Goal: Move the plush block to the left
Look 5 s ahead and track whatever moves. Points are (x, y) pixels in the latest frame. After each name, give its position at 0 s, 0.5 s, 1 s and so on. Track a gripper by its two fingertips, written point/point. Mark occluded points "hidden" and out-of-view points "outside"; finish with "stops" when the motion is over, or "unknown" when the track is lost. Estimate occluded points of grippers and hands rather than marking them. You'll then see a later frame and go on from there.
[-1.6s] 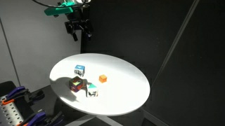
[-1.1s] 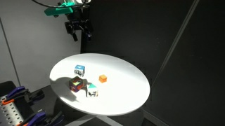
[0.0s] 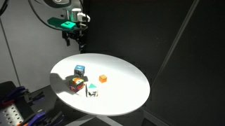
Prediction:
multicolored plush block: (76, 84) (76, 84) (76, 84) (76, 84) (76, 84) (76, 84) (76, 84) (78, 85) (78, 84) (78, 79) (78, 74)
gripper: (80, 51)/(69, 46) (81, 58)/(71, 54) (81, 70)/(73, 65) (81, 78)/(73, 73) (81, 81)/(73, 76) (81, 82)/(73, 77) (82, 84)/(74, 79) (82, 83)/(77, 80) (80, 81)/(80, 81) (81, 78)/(80, 78) (80, 70)/(80, 70)

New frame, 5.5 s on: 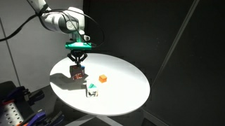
multicolored plush block: (76, 72) (74, 72) (70, 72) (67, 72) (66, 73) (68, 74) stops
gripper: (78, 67)/(78, 67) (75, 67)/(75, 67) (72, 67)/(72, 67) (68, 66)/(68, 66) (67, 67)/(67, 67) (70, 67)/(66, 68) (75, 65)/(64, 67) (78, 68)/(66, 68) (79, 70)/(68, 68) (73, 68)/(62, 64) (67, 61)/(58, 56)

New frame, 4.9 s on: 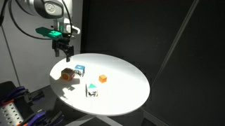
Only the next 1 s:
gripper: (68, 62)/(58, 57) (67, 55)/(57, 51) (64, 52)/(53, 48)

